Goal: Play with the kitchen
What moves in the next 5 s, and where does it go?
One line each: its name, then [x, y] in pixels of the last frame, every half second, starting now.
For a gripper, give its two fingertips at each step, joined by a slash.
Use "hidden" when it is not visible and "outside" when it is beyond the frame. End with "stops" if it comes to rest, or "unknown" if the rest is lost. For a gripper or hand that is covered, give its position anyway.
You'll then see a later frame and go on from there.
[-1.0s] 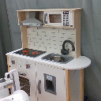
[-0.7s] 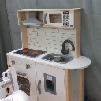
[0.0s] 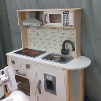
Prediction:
white robot gripper: [18, 70]/[21, 82] [17, 70]/[21, 81] [16, 70]/[21, 80] [15, 70]/[20, 78] [13, 68]/[19, 75] [12, 68]/[18, 73] [11, 67]/[17, 72] [10, 65]/[16, 70] [10, 63]/[16, 67] [10, 61]/[17, 64] [10, 61]/[16, 64]

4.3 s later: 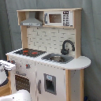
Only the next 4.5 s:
white robot gripper: [9, 61]/[17, 65] [10, 61]/[16, 64] [11, 61]/[16, 63] [12, 61]/[15, 63] [12, 60]/[15, 63] [12, 60]/[15, 63] [12, 59]/[15, 64] [13, 59]/[14, 64] [11, 59]/[13, 65] [7, 59]/[12, 67]

